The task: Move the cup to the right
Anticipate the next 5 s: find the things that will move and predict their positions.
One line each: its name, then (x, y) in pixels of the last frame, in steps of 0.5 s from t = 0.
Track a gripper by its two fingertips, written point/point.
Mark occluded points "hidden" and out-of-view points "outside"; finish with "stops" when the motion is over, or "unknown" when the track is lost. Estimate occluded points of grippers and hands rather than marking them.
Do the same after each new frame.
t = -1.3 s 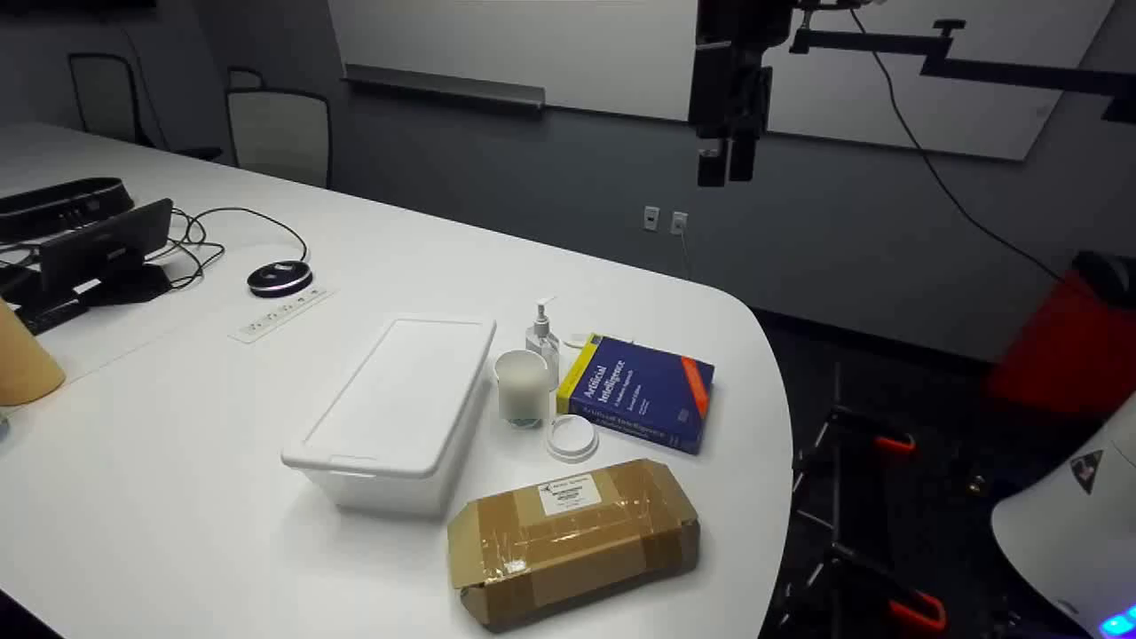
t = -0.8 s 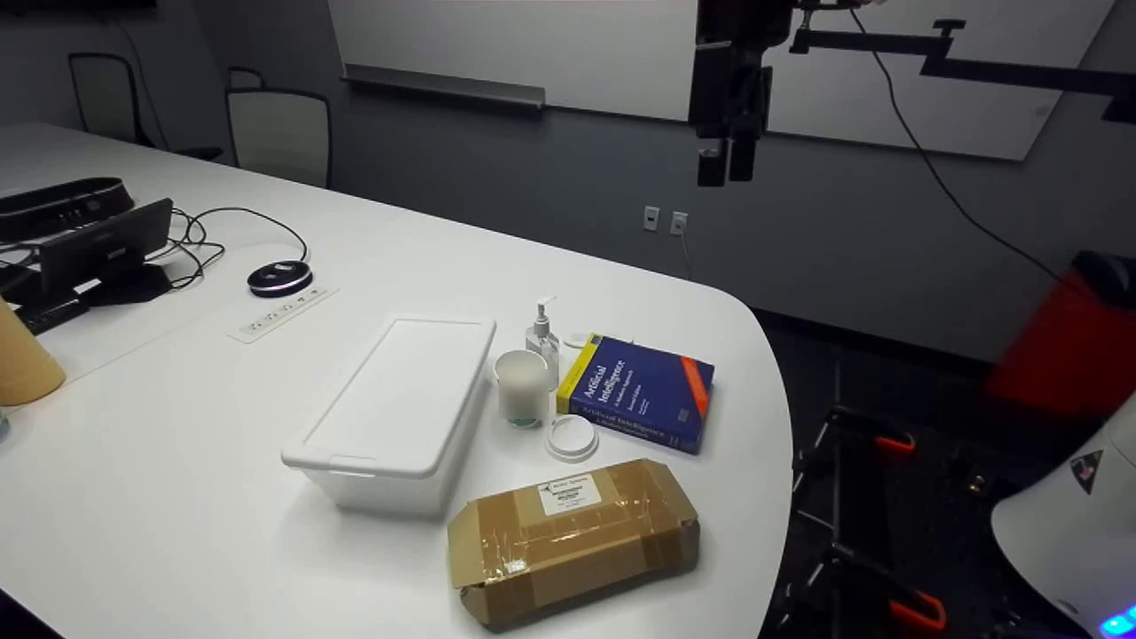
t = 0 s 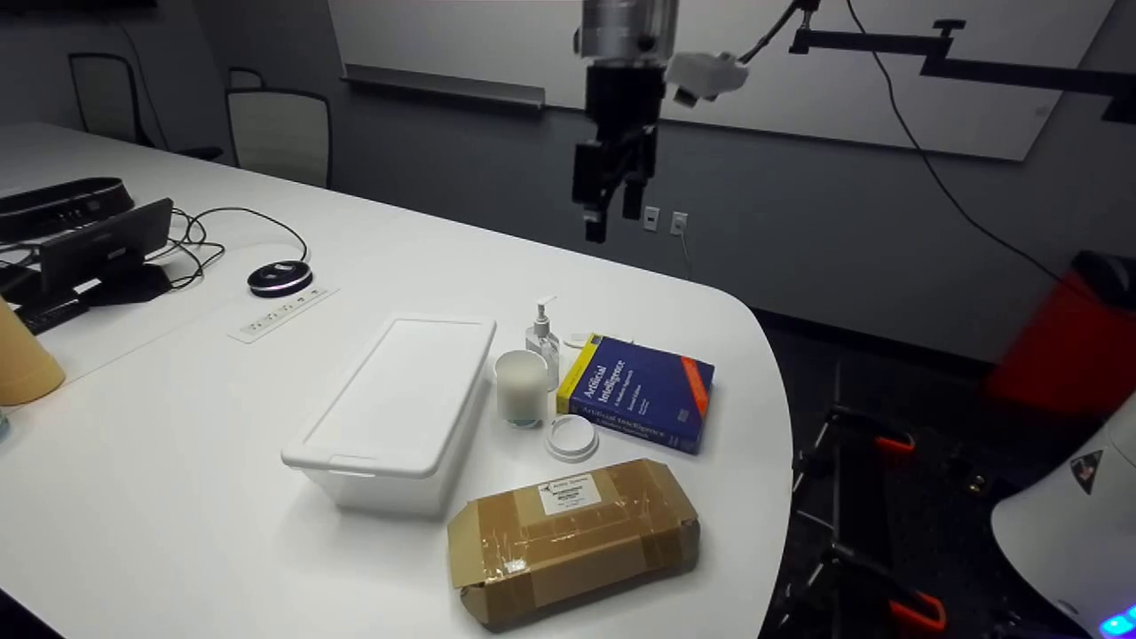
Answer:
patterned paper cup: (520, 387) (520, 387) (520, 387) (520, 387) (520, 387) (522, 387) (524, 387) (520, 388) (517, 388) (513, 379) (511, 336)
gripper: (627, 219)/(595, 240) (567, 256)/(534, 282) (544, 283)/(516, 308) (517, 320)/(491, 348) (513, 352)/(489, 383) (521, 373)/(498, 404) (525, 386)/(504, 416) (519, 400)/(511, 412) (518, 398)/(517, 400) (508, 379)/(507, 380) (503, 334)/(502, 336)

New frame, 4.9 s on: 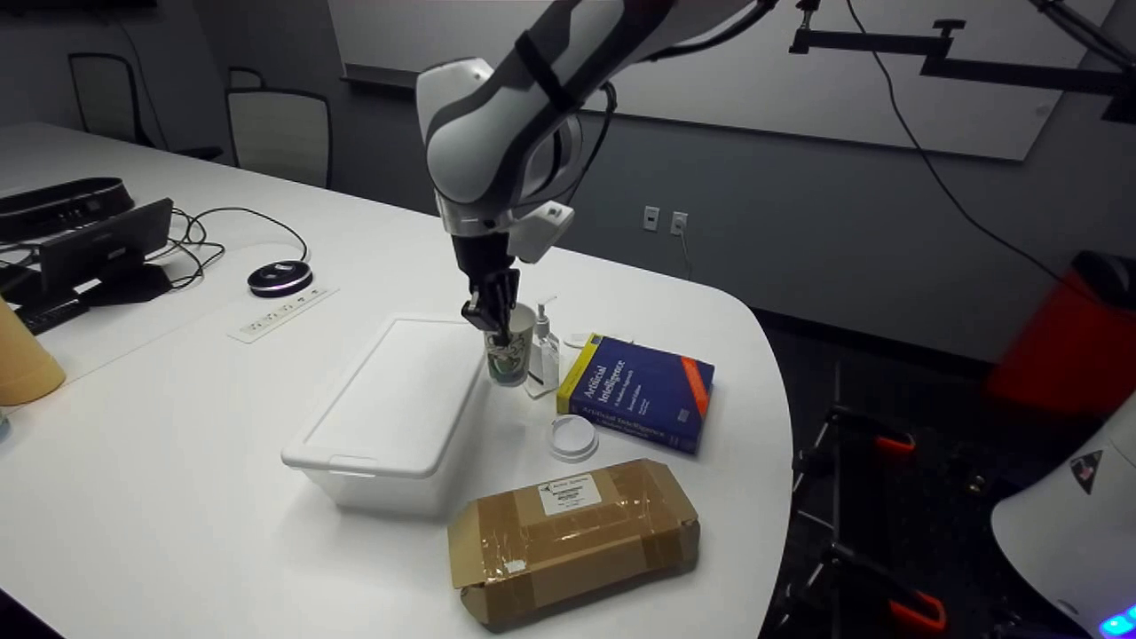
patterned paper cup: (508, 343) (531, 323) (578, 313) (624, 296) (658, 280) (680, 284) (698, 311) (709, 322) (707, 329) (702, 332) (698, 332)
gripper: (502, 343)/(501, 345) (519, 323)/(518, 324) (568, 313)/(567, 314) (616, 297)/(615, 298) (649, 272)/(648, 272) (671, 278)/(670, 279) (689, 311)/(688, 312) (701, 320)/(699, 320) (703, 320)/(699, 321) (711, 312)/(686, 320) (697, 285)/(659, 298)

